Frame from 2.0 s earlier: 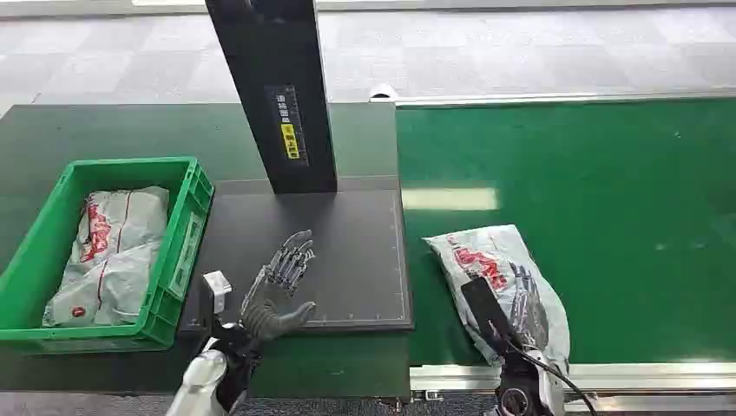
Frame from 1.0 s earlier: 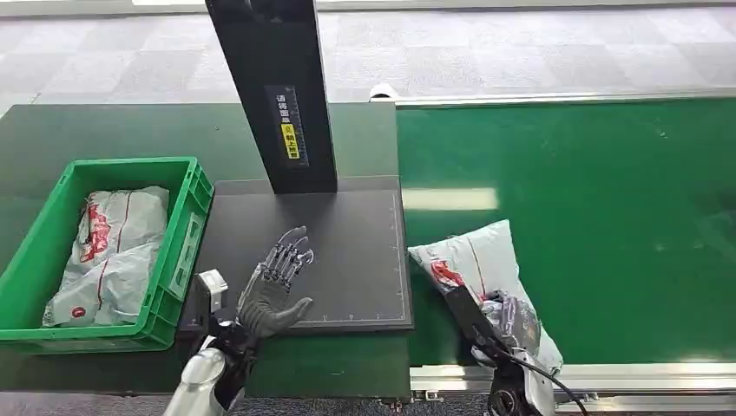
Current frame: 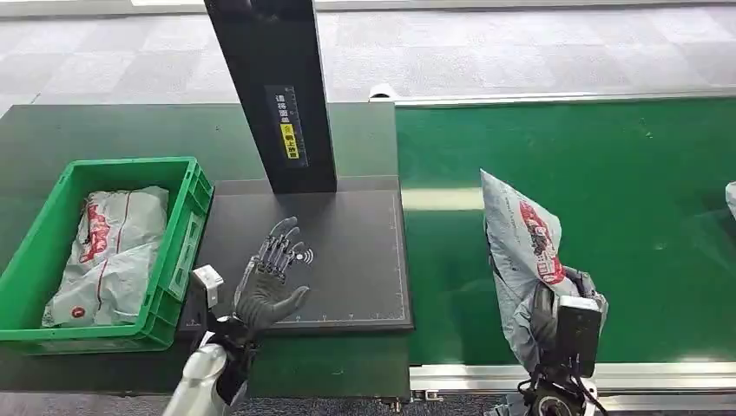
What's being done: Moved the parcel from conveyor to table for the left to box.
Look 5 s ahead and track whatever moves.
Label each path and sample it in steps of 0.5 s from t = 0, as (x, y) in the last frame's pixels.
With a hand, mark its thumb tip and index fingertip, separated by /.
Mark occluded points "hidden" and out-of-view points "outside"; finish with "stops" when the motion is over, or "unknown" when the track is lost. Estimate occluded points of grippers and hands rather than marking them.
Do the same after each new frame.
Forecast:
grey plastic parcel with red print: (532, 271) (457, 227) (383, 234) (365, 242) (368, 246) (368, 249) (369, 253) stops
flat white parcel with red print: (733, 200) (729, 206) (726, 211) (722, 219) (719, 225) (715, 230) (712, 234) (709, 238) (705, 244) (703, 250) (701, 256)
left robot hand: (307, 288)/(294, 218) (289, 280)/(272, 212) (284, 275)/(267, 208) (289, 277)/(274, 210) (294, 280)/(282, 211) (298, 286)/(284, 214) (301, 291)/(287, 216) (324, 279)/(303, 199) (359, 270)/(345, 196) (381, 282)/(382, 226) (387, 290)/(394, 242)
right robot hand: (539, 288)/(559, 268) (457, 250)/(458, 220) (384, 251)/(370, 223) (369, 279)/(355, 247) (373, 283)/(381, 209) (401, 279)/(429, 207) (430, 275)/(476, 204) (460, 269)/(518, 209) (458, 274)/(513, 217) (443, 279)/(494, 217) (438, 277)/(489, 216)

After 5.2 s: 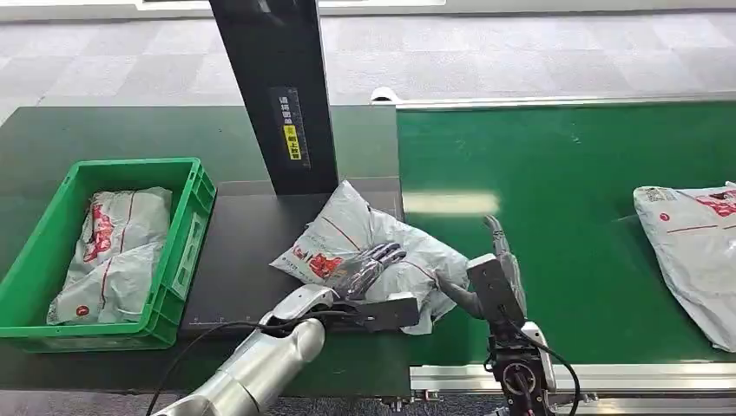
grey plastic parcel with red print: (370, 256) (368, 261) (359, 259) (337, 230) (190, 190) (54, 199) (76, 224) (118, 231) (94, 225) (95, 228) (127, 235)
flat white parcel with red print: (700, 259) (698, 262) (695, 262) (690, 263) (684, 263) (677, 264) (668, 264) (660, 264) (653, 265) (645, 265) (638, 265)
left robot hand: (388, 290)/(394, 242) (374, 288)/(383, 255) (357, 282)/(367, 244) (306, 242)/(299, 203) (168, 224)/(129, 197) (47, 241)/(11, 226) (64, 244)/(36, 225) (89, 235)/(24, 198) (63, 243)/(0, 225) (56, 234)/(0, 243) (74, 209)/(0, 230)
right robot hand: (437, 276)/(488, 216) (436, 284)/(486, 223) (439, 285)/(488, 226) (439, 282)/(486, 223) (446, 284)/(496, 229) stops

